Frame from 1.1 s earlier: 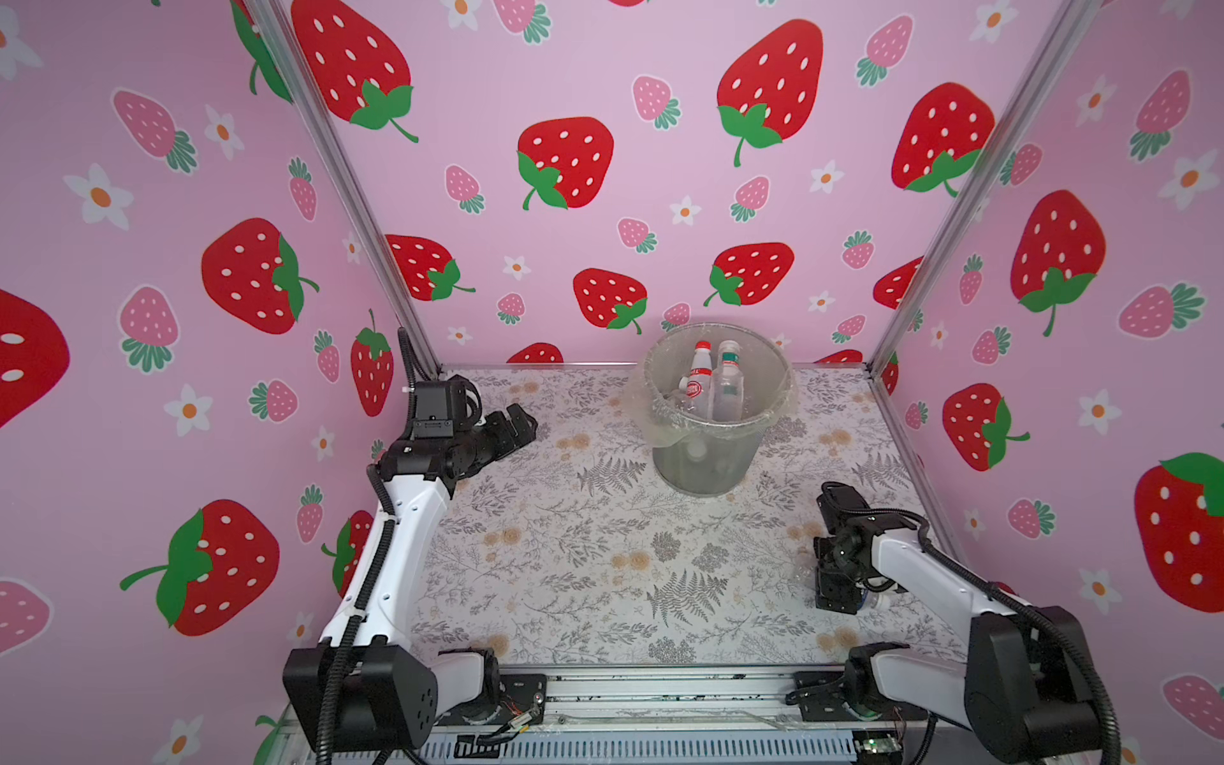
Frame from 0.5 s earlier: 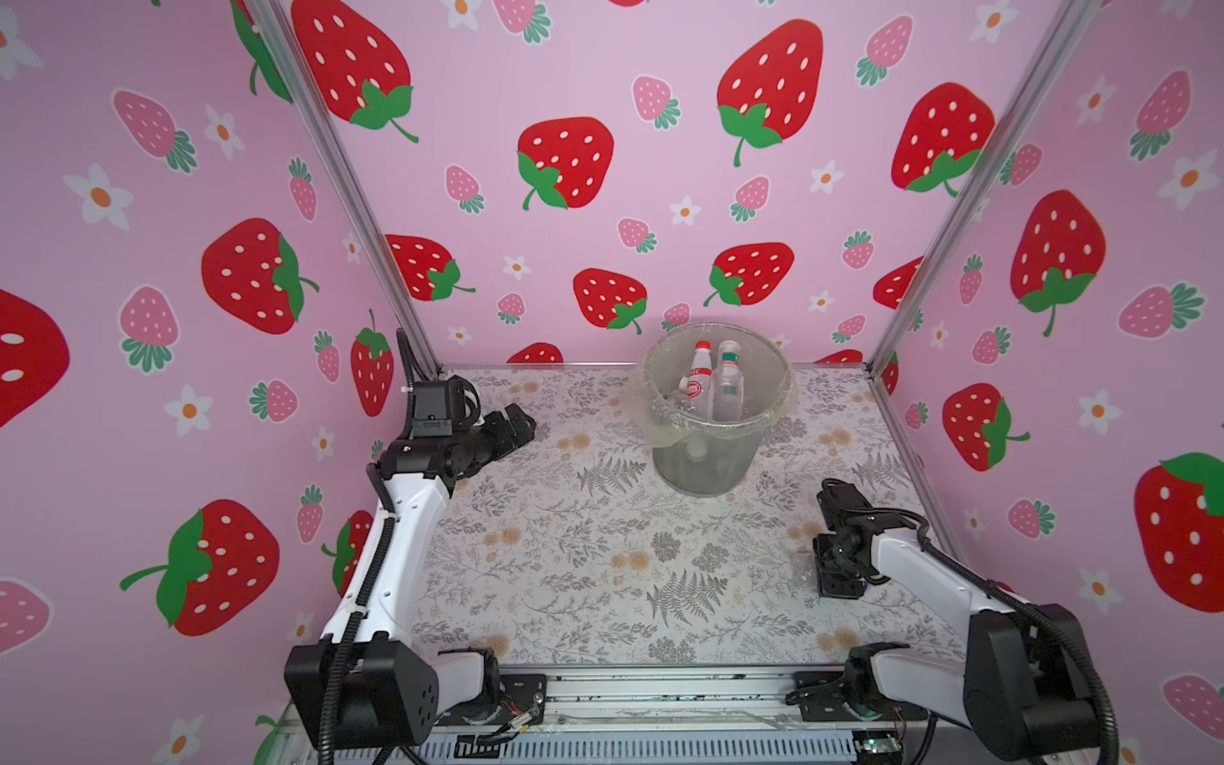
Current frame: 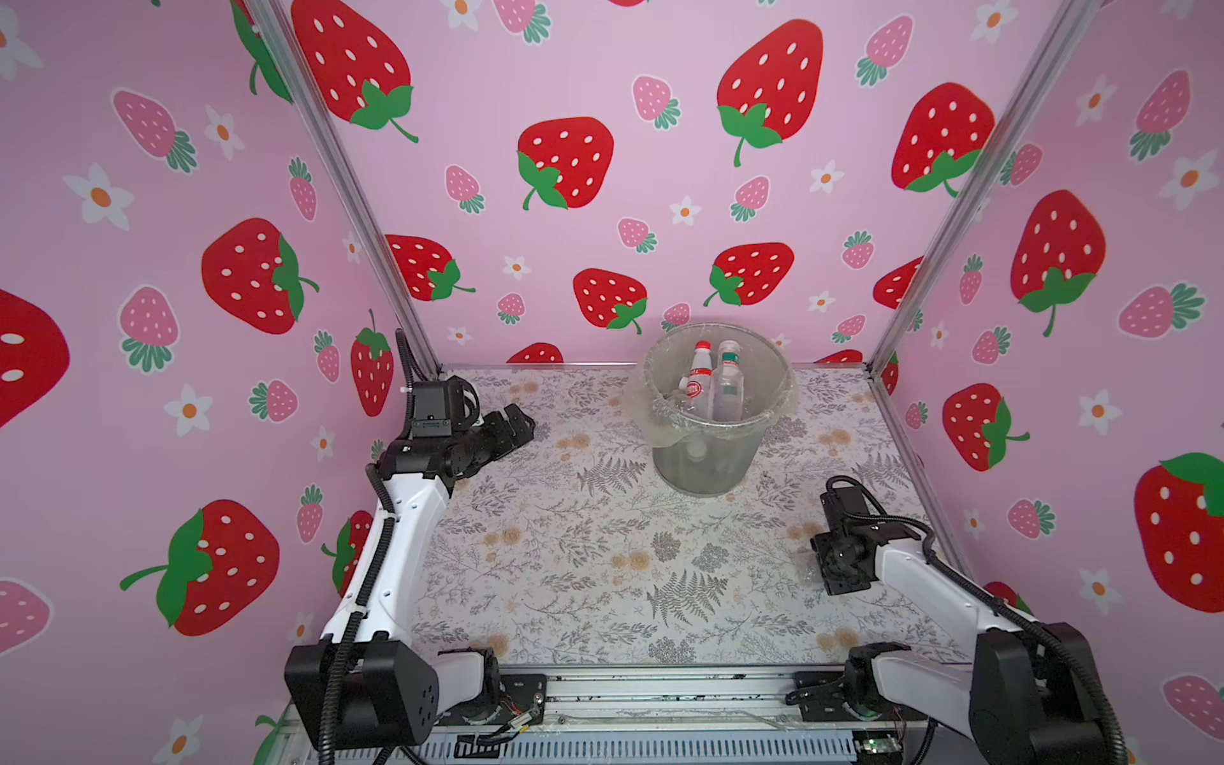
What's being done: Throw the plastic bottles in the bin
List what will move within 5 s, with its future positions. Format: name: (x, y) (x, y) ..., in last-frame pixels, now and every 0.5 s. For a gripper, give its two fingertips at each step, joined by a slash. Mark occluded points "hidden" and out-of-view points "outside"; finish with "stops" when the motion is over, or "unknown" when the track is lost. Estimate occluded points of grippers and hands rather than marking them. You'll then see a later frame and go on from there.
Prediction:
blue-label water bottle: hidden hidden (838, 472) (846, 441) (847, 417) (780, 338) (681, 382) (671, 375) stops
robot's left gripper: (493, 448)/(533, 423) (493, 448)/(533, 423) (495, 449)/(535, 424) (496, 449)/(536, 424) (496, 449)/(535, 424) (496, 448)/(535, 424) (496, 448)/(536, 424) (496, 448)/(536, 424) (496, 448)/(535, 424) (475, 460)/(518, 435) (452, 487)/(498, 461)
robot's right gripper: (822, 554)/(832, 583) (811, 538)/(832, 558) (810, 490)/(835, 498) (819, 448)/(845, 450) (824, 435)/(849, 433) (760, 363)/(789, 360) (727, 359)/(774, 358) (769, 395)/(819, 397) (791, 439)/(841, 447) (820, 439)/(870, 455) (839, 435)/(888, 455)

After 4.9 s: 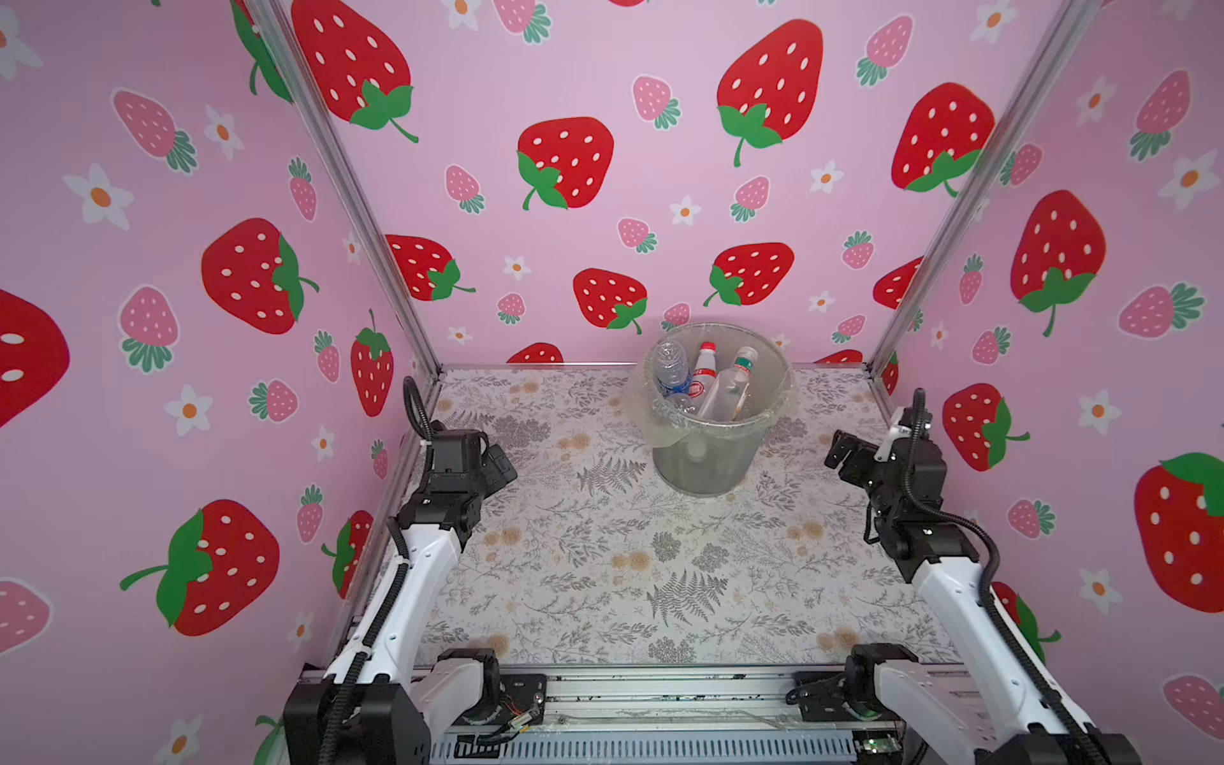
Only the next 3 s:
robot's left gripper: (455, 486)/(499, 458) (450, 504)/(498, 483) (463, 494)/(511, 481) (479, 485)/(523, 477) (486, 474)/(530, 469) stops
robot's right gripper: (838, 433)/(887, 452) (845, 444)/(895, 463) (833, 462)/(883, 476) (834, 461)/(885, 475) (836, 467)/(886, 482) (818, 467)/(867, 474) (806, 461)/(855, 463)

